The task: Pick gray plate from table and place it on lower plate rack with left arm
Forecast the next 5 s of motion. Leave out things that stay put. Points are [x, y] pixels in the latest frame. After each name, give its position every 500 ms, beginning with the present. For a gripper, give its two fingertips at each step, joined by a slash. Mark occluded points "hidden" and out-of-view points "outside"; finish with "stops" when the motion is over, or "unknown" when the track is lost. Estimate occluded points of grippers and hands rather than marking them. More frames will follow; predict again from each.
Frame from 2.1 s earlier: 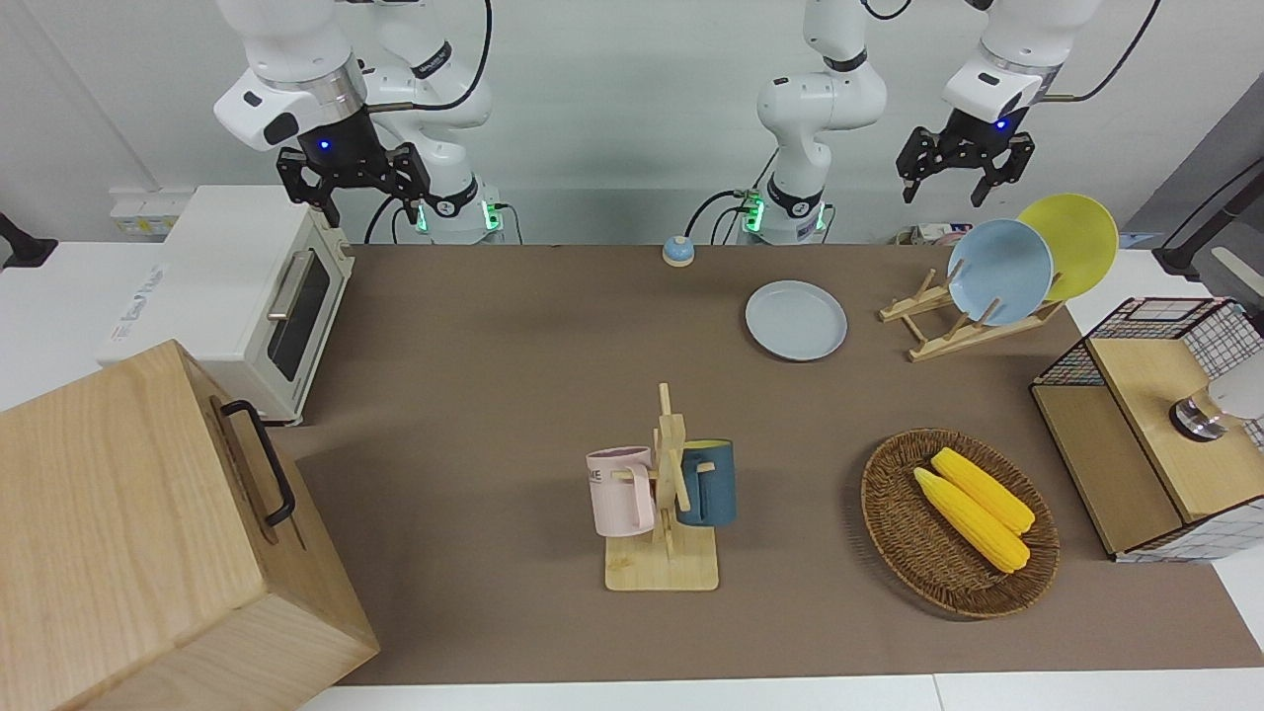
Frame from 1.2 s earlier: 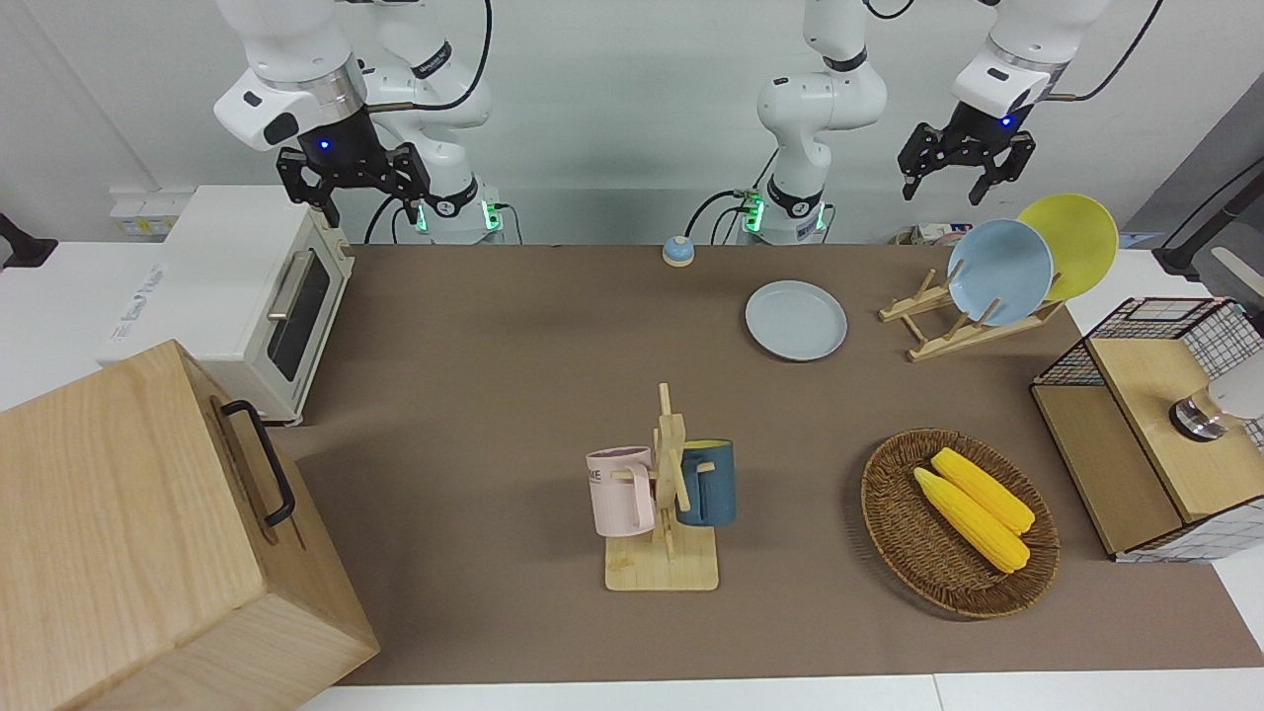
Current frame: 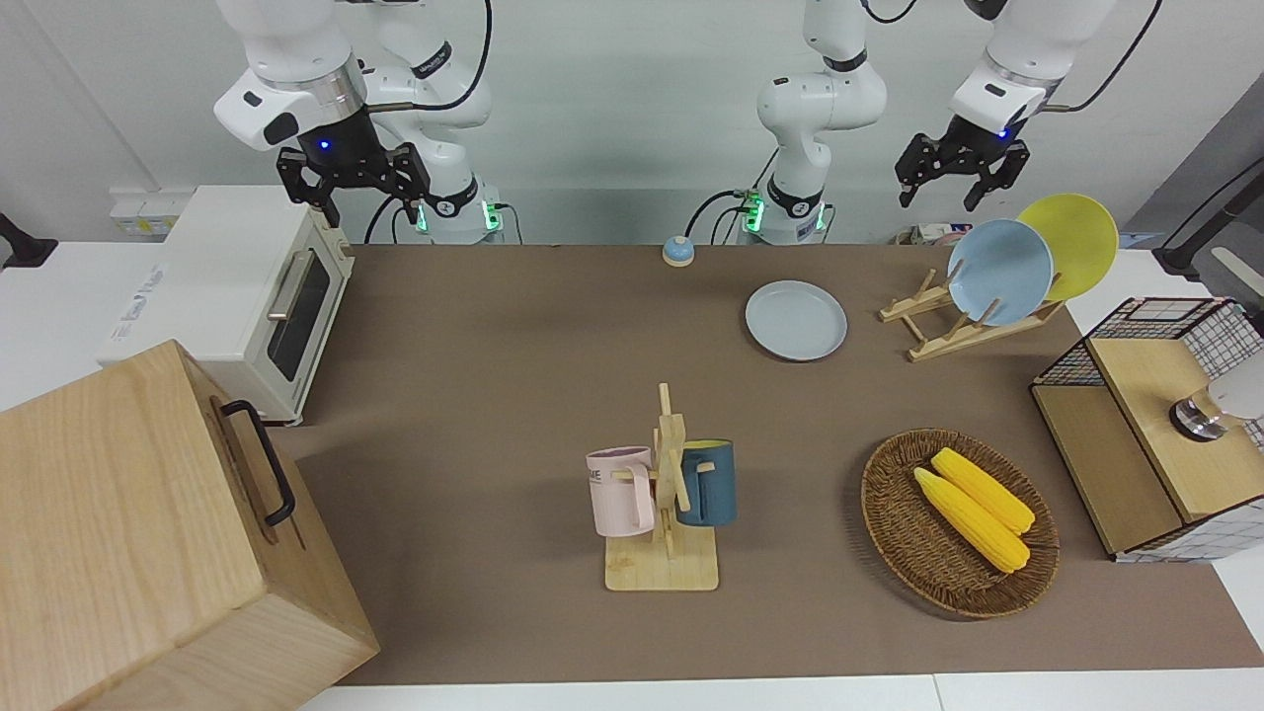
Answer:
robot's left gripper: [906, 203]/[966, 206] [894, 221]/[951, 222] [877, 240]/[931, 241] [862, 257]/[913, 258] [851, 278]/[900, 277] [841, 288]/[888, 288] [829, 303]/[875, 302] [823, 315]/[869, 314] [816, 323]/[861, 322] [815, 326]/[857, 326] [819, 329]/[849, 329]

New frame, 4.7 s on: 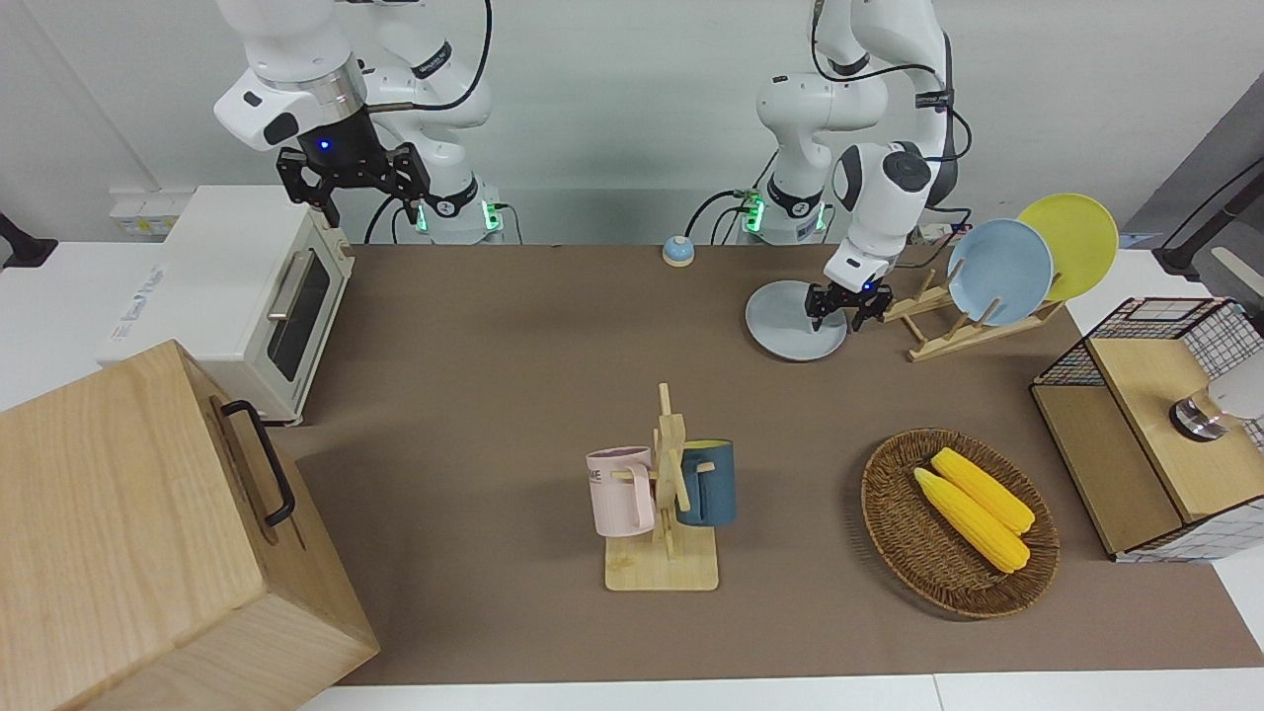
gray plate: [796, 320] [793, 321] [791, 323] [788, 324] [792, 323] [799, 312] [808, 294] [818, 272] [830, 248] [840, 237] [874, 232]
robot's left gripper: [817, 327]/[854, 327] [822, 330]/[845, 330] [832, 331]/[836, 331] [832, 329]/[835, 329] [839, 319]/[842, 319] [850, 306]/[852, 306] [861, 289]/[863, 289] [874, 265]/[876, 265] [889, 238]/[891, 238] [899, 229]/[902, 229] [928, 222]/[931, 221]

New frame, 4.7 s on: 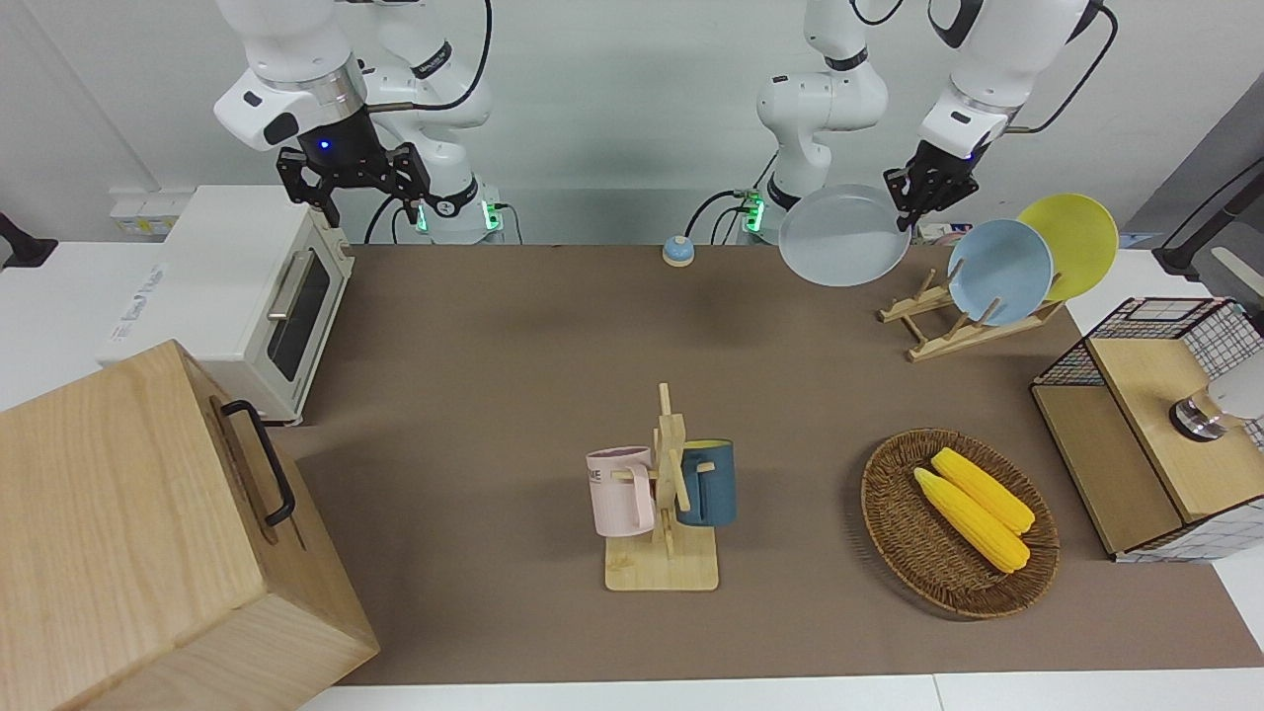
gray plate: [843, 235] [889, 231] [935, 226] [974, 221] [992, 224] [982, 244] [976, 256] [965, 267] [957, 277] [950, 284] [944, 292]
robot's left gripper: [903, 227]/[906, 227] [944, 219]/[946, 218] [997, 205]/[999, 204] [1037, 190]/[1039, 189] [1049, 191]/[1052, 189] [1029, 204]/[1031, 202] [1021, 210]/[1023, 208] [1001, 221]/[1003, 219] [994, 233]/[996, 231] [983, 244]/[985, 242] [974, 249]/[976, 247]

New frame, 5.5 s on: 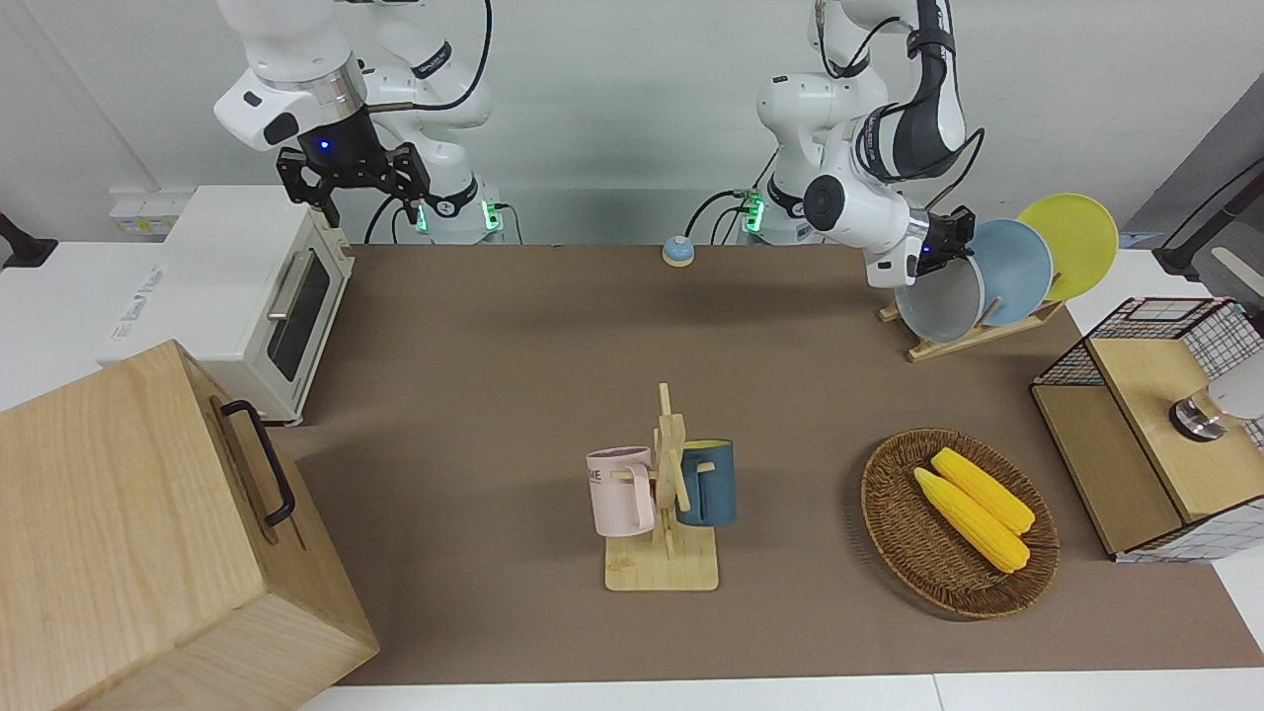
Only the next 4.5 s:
robot's left gripper: [968, 253]/[970, 251] [966, 255]/[970, 251] [950, 267]/[981, 237] [940, 271]/[985, 232] [918, 252]/[975, 218] [862, 231]/[921, 208] [836, 209]/[900, 200] [830, 204]/[894, 202] [838, 195]/[903, 198] unknown

